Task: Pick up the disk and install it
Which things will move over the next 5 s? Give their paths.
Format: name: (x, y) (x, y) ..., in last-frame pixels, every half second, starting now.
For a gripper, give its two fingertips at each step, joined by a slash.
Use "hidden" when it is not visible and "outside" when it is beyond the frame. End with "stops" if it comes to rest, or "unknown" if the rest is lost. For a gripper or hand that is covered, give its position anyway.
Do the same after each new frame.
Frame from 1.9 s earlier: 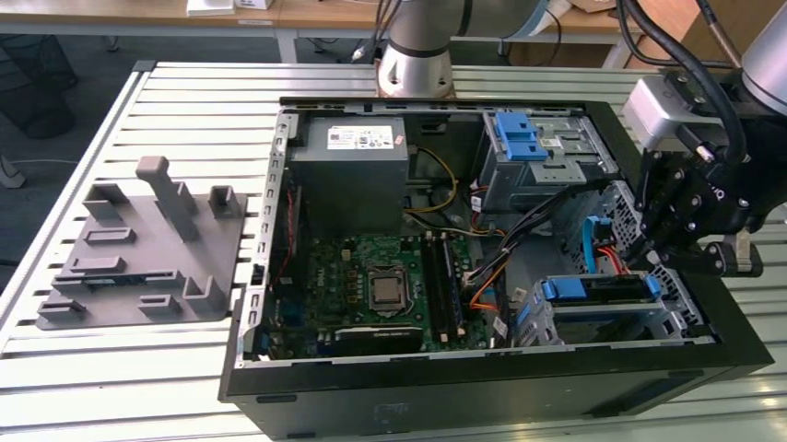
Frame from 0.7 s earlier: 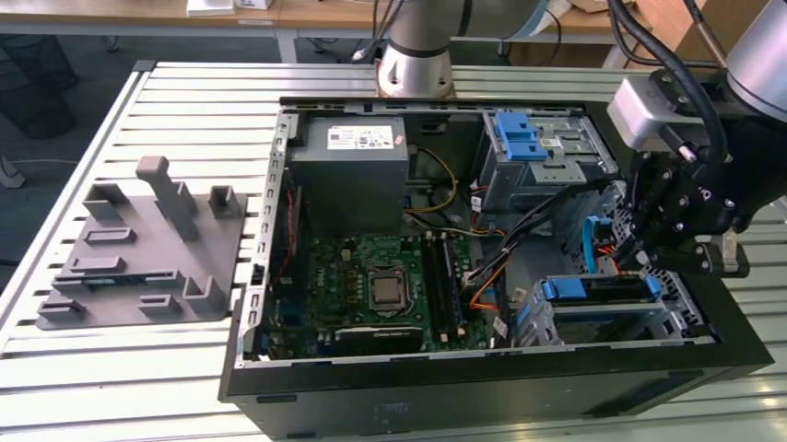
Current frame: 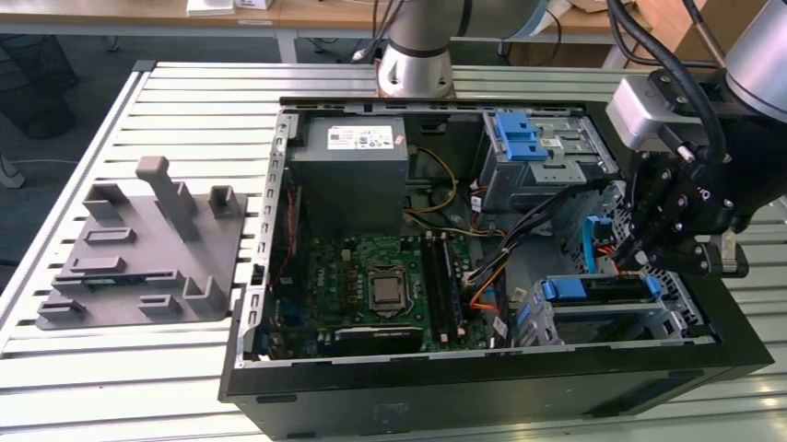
black robot gripper: (614, 258)/(620, 264) (611, 258)/(617, 264) (608, 257)/(614, 264) (607, 257)/(613, 263) (606, 256)/(612, 262) (605, 255)/(611, 262) (606, 255)/(612, 261) (606, 254)/(612, 260) (603, 253)/(609, 259) (601, 250)/(607, 256) (601, 246)/(607, 252)

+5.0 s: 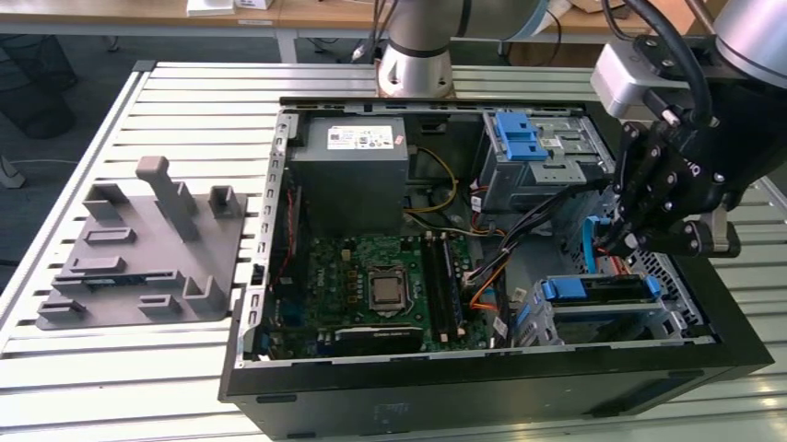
black robot gripper: (601, 246)/(607, 252) (601, 244)/(607, 250) (601, 243)/(607, 249) (601, 241)/(607, 247) (601, 240)/(607, 246) (597, 237)/(603, 243) (594, 235)/(600, 241) (593, 233)/(599, 239) (593, 230)/(599, 236) stops

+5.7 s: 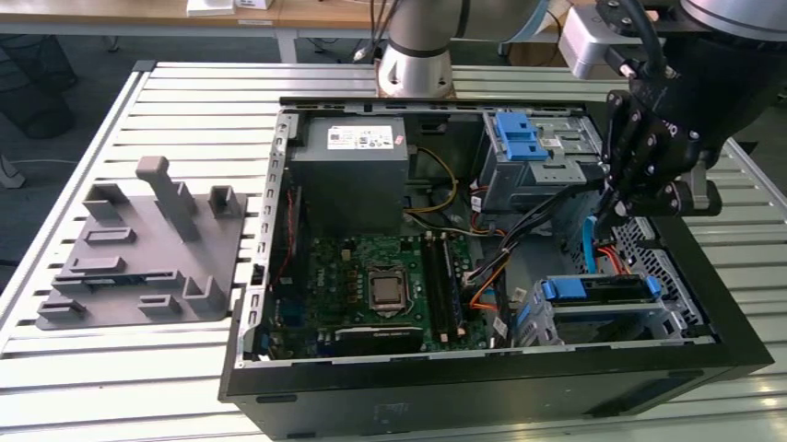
black robot gripper: (593, 222)/(599, 227) (593, 222)/(599, 227) (592, 221)/(598, 226) (591, 225)/(597, 230) (589, 231)/(595, 235) (588, 234)/(594, 239) (588, 236)/(594, 241) (588, 236)/(594, 241) (588, 237)/(594, 241) (588, 246)/(595, 251) (590, 255)/(596, 260)

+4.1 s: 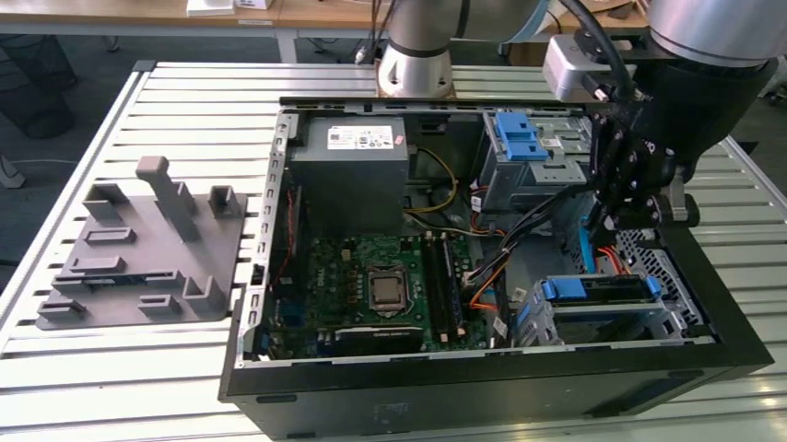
black robot gripper: (588, 237)/(594, 242) (589, 248)/(595, 253) (591, 257)/(597, 262) (594, 263)/(600, 268) (594, 266)/(600, 271) (593, 270)/(599, 275) (593, 274)/(599, 279) stops

